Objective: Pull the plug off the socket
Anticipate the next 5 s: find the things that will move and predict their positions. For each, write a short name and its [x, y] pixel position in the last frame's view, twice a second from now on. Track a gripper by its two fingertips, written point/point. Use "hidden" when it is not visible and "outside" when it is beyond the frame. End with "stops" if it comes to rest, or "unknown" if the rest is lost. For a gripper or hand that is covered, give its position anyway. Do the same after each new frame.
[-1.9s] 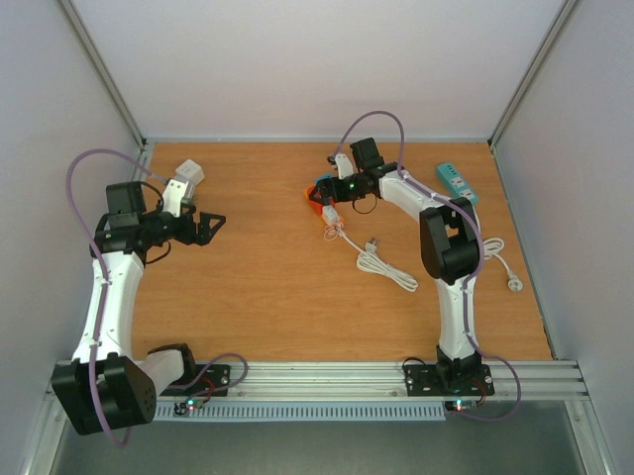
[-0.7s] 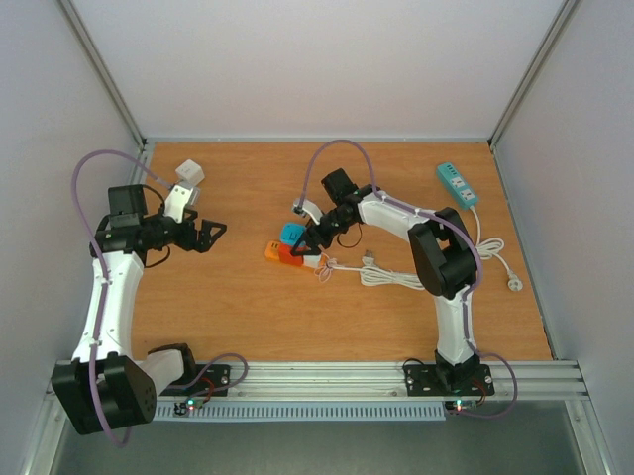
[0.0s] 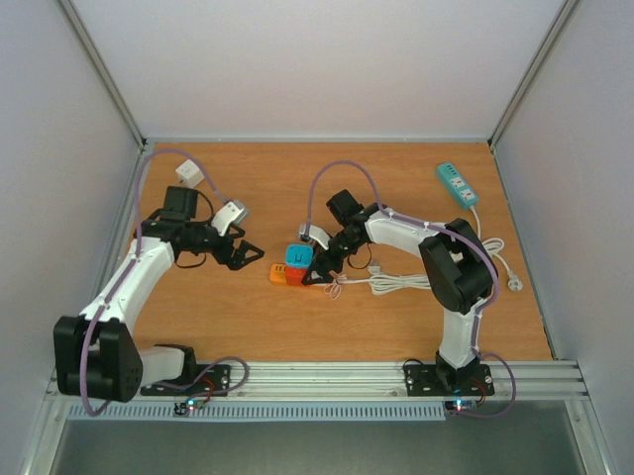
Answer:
robot's left gripper: [246, 233]/[264, 254] [277, 240]/[288, 259] [287, 237]/[295, 255] [290, 239]/[295, 258] [295, 251]/[296, 271] [297, 257]/[298, 270] [298, 258]/[298, 268] [298, 258]/[298, 264] stops
robot's right gripper: [306, 283]/[302, 258] [307, 282]/[302, 250] [303, 276]/[300, 243] [304, 278]/[299, 246] [302, 286]/[296, 254] [302, 282]/[299, 245] [302, 279]/[299, 243] [301, 279]/[298, 245] [301, 280]/[298, 250] stops

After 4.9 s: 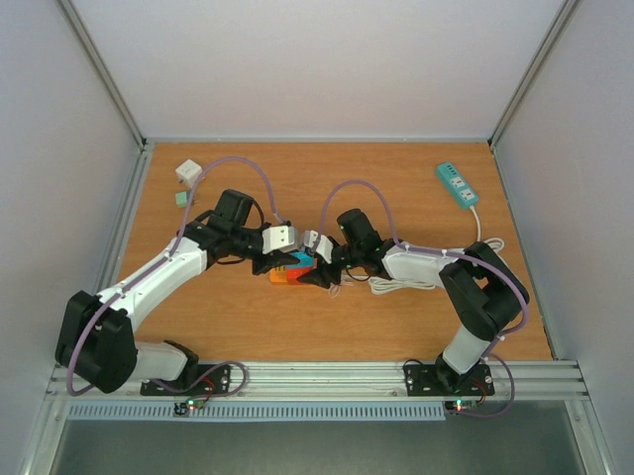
blue plug adapter: [299, 257] [291, 245] [286, 235] [285, 228] [283, 225] stops
robot's left gripper: [299, 255]/[300, 261] [292, 248]/[292, 253] [285, 233]/[286, 239] [280, 223]/[281, 230] [277, 218]/[278, 223] stops
robot's right gripper: [300, 279]/[298, 254] [296, 277]/[293, 244] [297, 259]/[296, 222] [296, 235]/[301, 198] [295, 239]/[295, 202] [293, 240]/[294, 204] [291, 242]/[291, 206] [291, 243]/[291, 207] [288, 235]/[292, 199] [284, 229]/[289, 193] [289, 239]/[288, 200]

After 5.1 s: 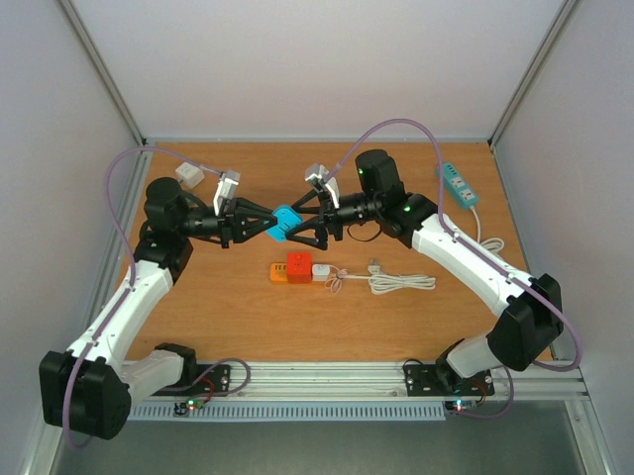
blue plug adapter: [283, 223] [279, 222] [274, 216] [253, 202] [205, 208] hidden hidden hidden hidden [175, 231] hidden
robot's left gripper: [278, 215]/[278, 219] [275, 216]/[276, 220] [272, 210]/[273, 214] [245, 197]/[249, 201] [204, 205]/[209, 208] [171, 220]/[176, 223] [165, 221]/[170, 224] [170, 220]/[178, 225] [170, 212]/[199, 230] [191, 198]/[216, 220] [255, 228]/[263, 262]
robot's right gripper: [290, 242]/[288, 202] [280, 232]/[284, 195] [276, 228]/[281, 192] [284, 228]/[290, 189] [288, 226]/[297, 188] [307, 206]/[321, 175] [306, 202]/[322, 174] [306, 204]/[321, 177] [308, 212]/[321, 183] [316, 238]/[325, 207] [332, 278]/[331, 243]

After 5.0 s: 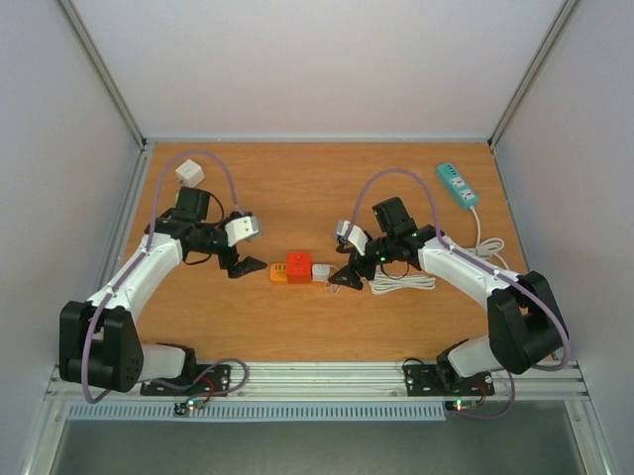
red cube adapter: [299, 267] [299, 267] [299, 267] [299, 267] [298, 267] [297, 268] [295, 268] [293, 266] [270, 248] [242, 224] [226, 211]
robot's left gripper: [259, 231]/[266, 265] [286, 243]/[286, 277] [292, 247]/[292, 279] [296, 252]/[295, 280] [299, 254]/[299, 275] [298, 254]/[298, 275] [297, 254]/[297, 275] [295, 251]/[295, 273] [268, 233]/[272, 255] [231, 211]/[242, 226] [216, 204]/[228, 209]
robot's right gripper: [333, 281]/[331, 245] [325, 282]/[321, 251] [318, 276]/[315, 257] [315, 274]/[313, 263] [314, 274]/[312, 264] [313, 275]/[312, 264] [312, 276]/[310, 266] [310, 276]/[308, 265] [310, 276]/[308, 264] [308, 278]/[306, 252] [303, 270]/[302, 235]

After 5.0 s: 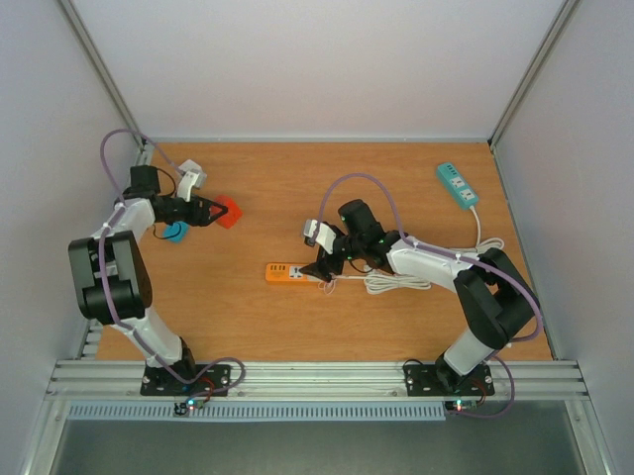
red cube adapter: [226, 211] [227, 210] [222, 208] [216, 206] stops
robot's left gripper: [216, 204]/[228, 209] [216, 204]/[228, 205] [215, 204]/[227, 203] [203, 204]/[221, 203] [197, 185]/[217, 191] [261, 233]/[269, 251] [282, 253]/[288, 272] [290, 254]/[295, 273] [291, 256]/[296, 274] [296, 259]/[301, 277] [296, 260]/[301, 276]
robot's right gripper: [303, 271]/[302, 236] [304, 268]/[304, 231] [308, 271]/[309, 234] [311, 270]/[313, 234] [320, 262]/[324, 228] [322, 273]/[323, 241] [319, 281]/[318, 250] [316, 281]/[313, 260] [312, 276]/[311, 266] stops

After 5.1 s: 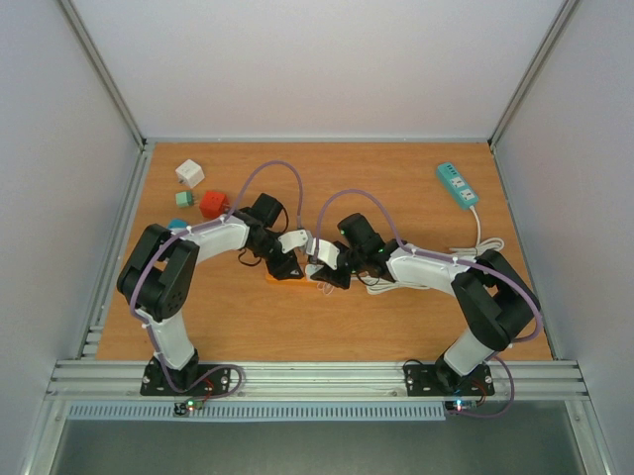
white charger with cable: [314, 272] [314, 258] [315, 240] [315, 221] [314, 204] [311, 188] [310, 191] [308, 192] [299, 190] [256, 197] [213, 212]
robot's left gripper: [296, 260]/[301, 276] [296, 261]/[301, 276] [293, 234]/[300, 254] [284, 190]/[296, 216] [283, 177]/[298, 206] [298, 179]/[314, 208] [303, 184]/[314, 203] [306, 184]/[316, 200] [292, 186]/[302, 200] [246, 187]/[258, 197] [198, 223]/[211, 231]
robot's right gripper: [311, 275]/[310, 265] [308, 273]/[307, 262] [309, 264]/[308, 253] [314, 226]/[315, 215] [312, 197]/[316, 189] [309, 187]/[314, 181] [307, 190]/[311, 185] [306, 191]/[311, 186] [303, 198]/[317, 183] [304, 201]/[320, 179] [305, 201]/[321, 178]

